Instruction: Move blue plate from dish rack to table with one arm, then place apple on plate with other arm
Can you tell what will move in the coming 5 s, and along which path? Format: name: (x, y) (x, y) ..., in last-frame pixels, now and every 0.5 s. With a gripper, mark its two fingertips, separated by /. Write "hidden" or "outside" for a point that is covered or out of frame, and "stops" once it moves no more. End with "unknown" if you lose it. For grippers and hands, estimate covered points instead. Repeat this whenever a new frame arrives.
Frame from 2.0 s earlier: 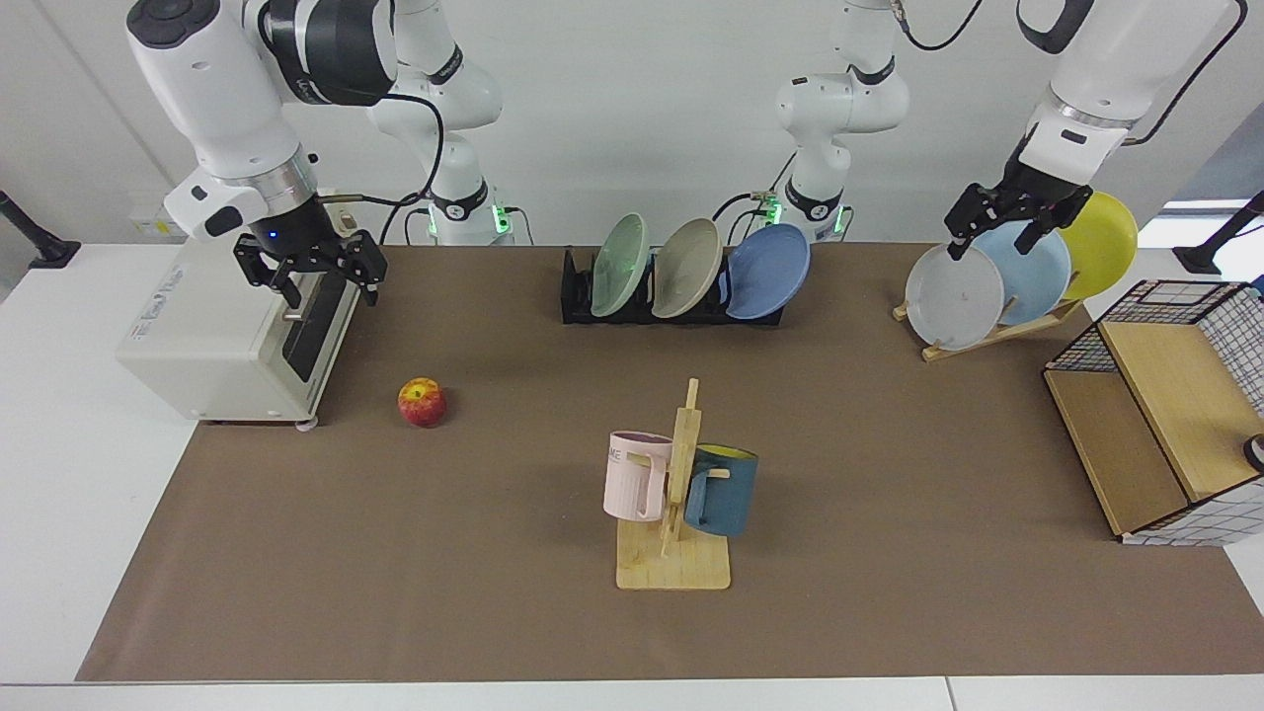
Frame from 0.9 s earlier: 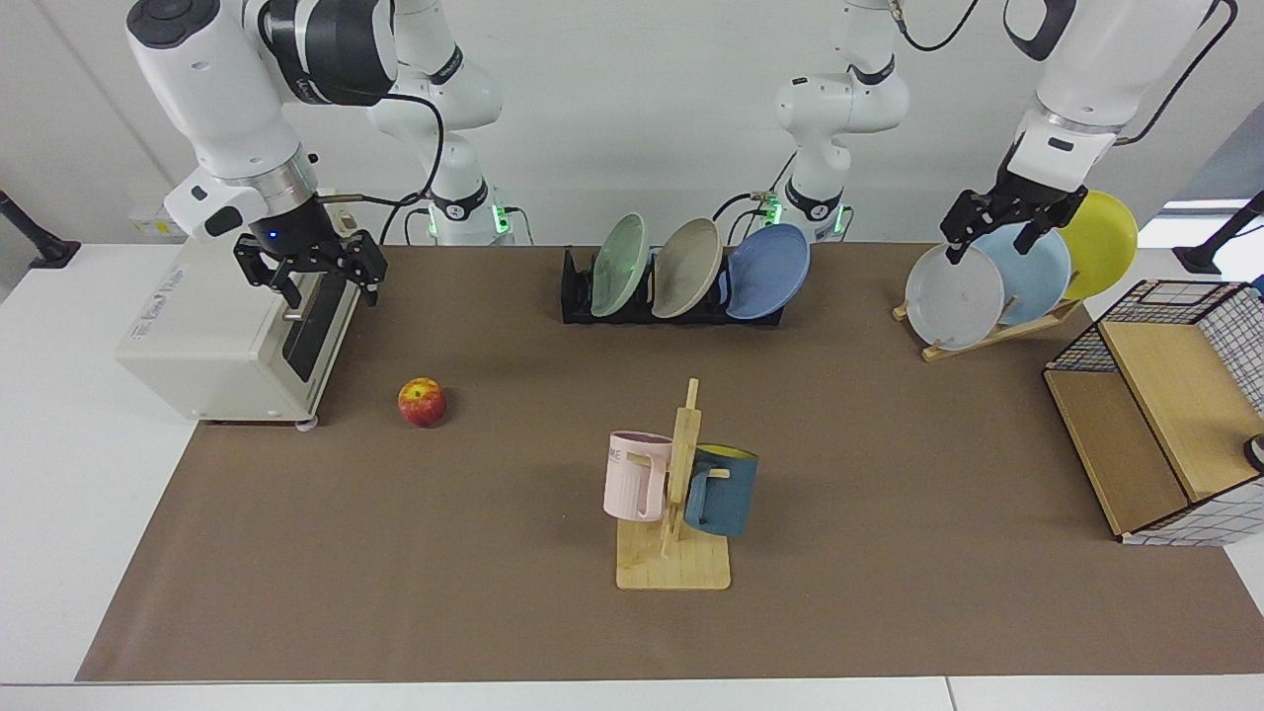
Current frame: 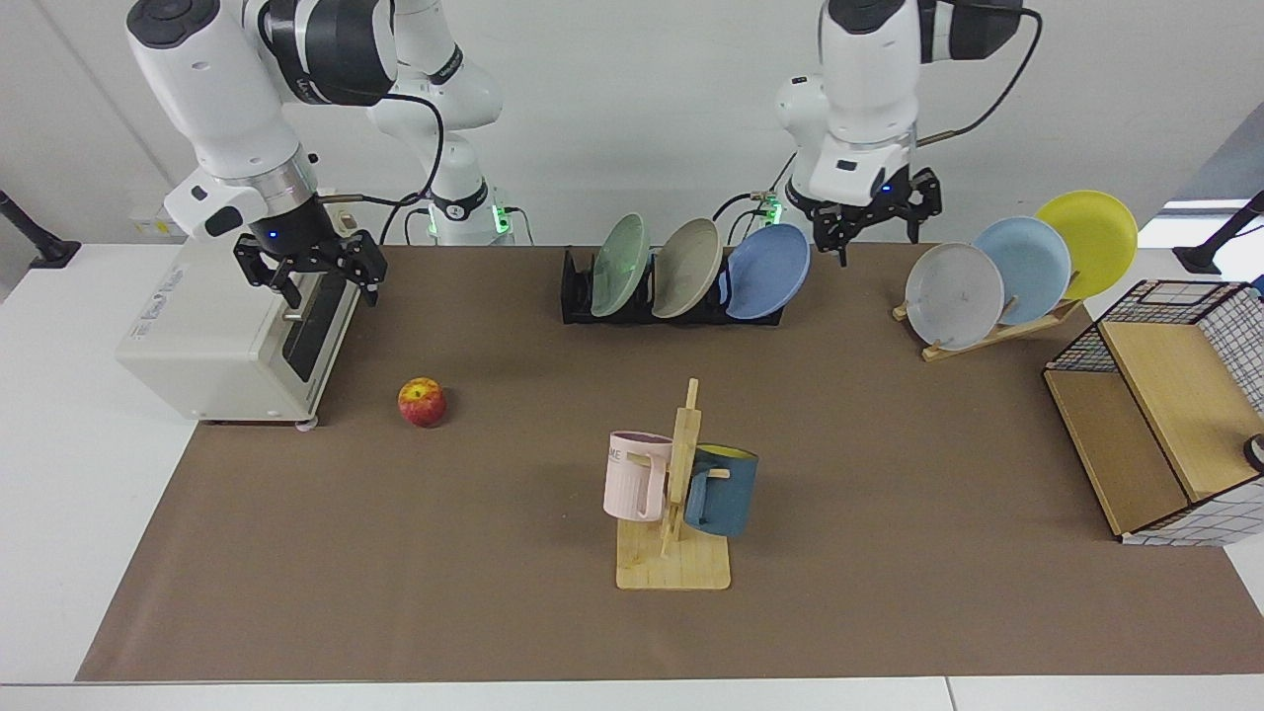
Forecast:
red apple: (421, 401) (421, 401) (421, 401) (420, 403) (415, 404) (392, 388) (362, 339) (351, 310) (351, 311) (366, 323) (394, 336)
blue plate: (764, 271) (764, 271) (764, 271) (764, 271) (764, 271) (764, 271) (766, 273) (767, 272) (780, 270) (851, 265) (871, 331)
robot's left gripper: (802, 245)/(863, 220) (786, 234)/(837, 207) (773, 251)/(823, 231) (773, 254)/(820, 237) (789, 260)/(830, 246) (803, 259)/(821, 253) (810, 256)/(812, 255) (811, 255)/(813, 254) (833, 232)/(836, 231) (896, 230)/(898, 229) (942, 312)/(945, 311)
robot's right gripper: (301, 306)/(372, 304) (341, 310)/(411, 305) (378, 393)/(437, 395) (399, 409)/(451, 411) (408, 419)/(447, 420) (378, 410)/(422, 411) (350, 355)/(399, 355) (337, 330)/(389, 329) (338, 330)/(389, 330) (349, 340)/(399, 340) (387, 351)/(433, 350)

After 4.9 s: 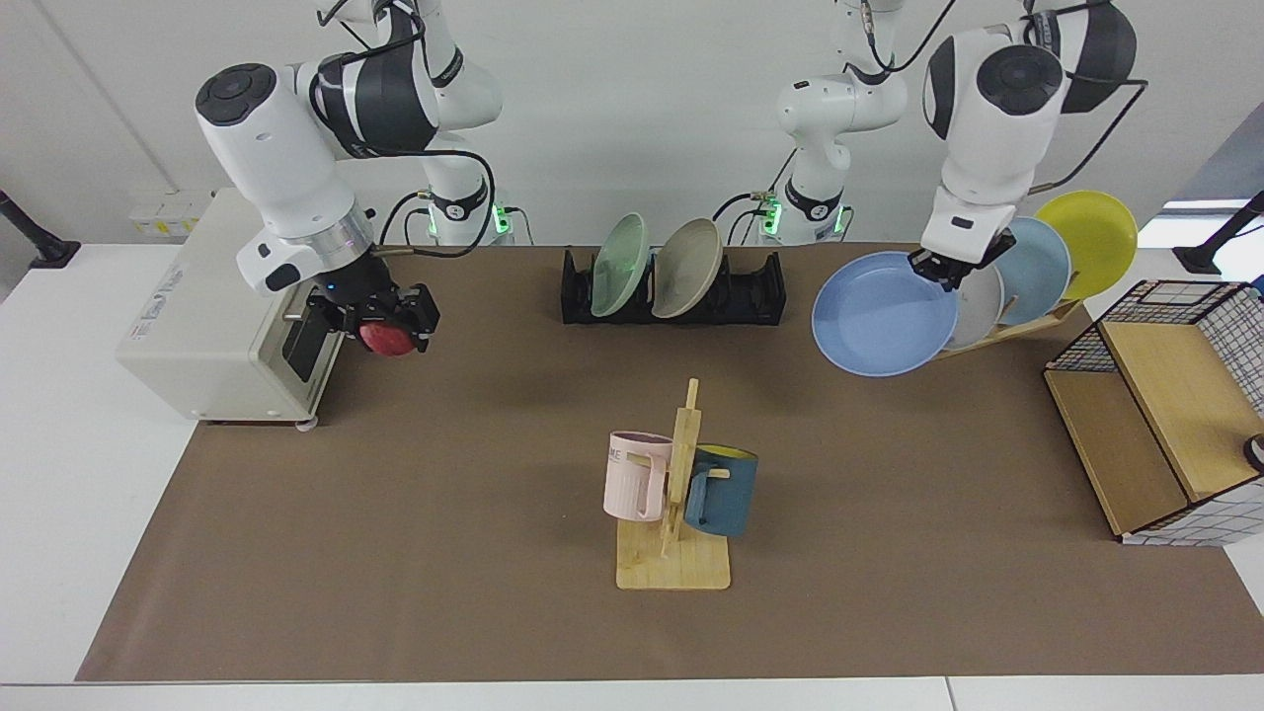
red apple: (389, 332) (411, 348) (417, 350) (421, 350) (431, 348) (441, 346) (497, 352) (586, 359) (635, 371) (659, 382) (668, 388)
blue plate: (885, 314) (826, 384) (739, 401) (698, 397) (679, 390) stops
robot's left gripper: (947, 289)/(950, 288) (885, 363)/(888, 362) (794, 384)/(797, 383) (752, 383)/(754, 383) (729, 374)/(731, 374) (719, 380)/(738, 377) (813, 365)/(867, 348) (930, 298)/(989, 277) (946, 267)/(1005, 247) (969, 238)/(1028, 218) (985, 205)/(1048, 193)
robot's right gripper: (377, 350)/(424, 350) (404, 366)/(448, 366) (409, 368)/(453, 367) (412, 367)/(456, 367) (422, 365)/(466, 366) (437, 363)/(480, 363) (470, 366)/(512, 366) (582, 374)/(625, 373) (625, 393)/(666, 395) (648, 399)/(688, 402) (652, 399)/(690, 404)

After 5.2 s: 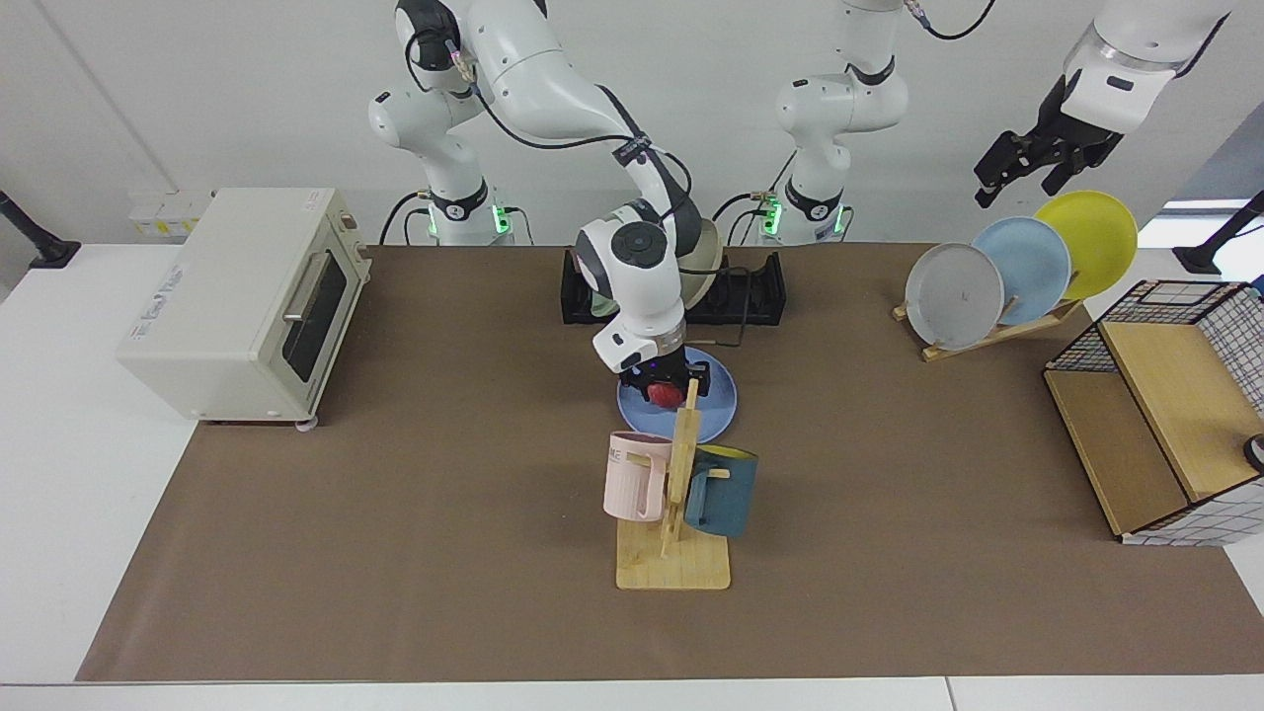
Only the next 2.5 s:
robot's left gripper: (983, 206)/(1045, 194) (971, 260)/(1030, 250) (941, 258)/(1003, 252) (957, 247)/(1019, 240) stops
robot's right gripper: (648, 399)/(688, 405) (642, 386)/(694, 393) (558, 380)/(616, 386) (404, 383)/(467, 384) (317, 352)/(382, 348) (260, 289)/(325, 283)

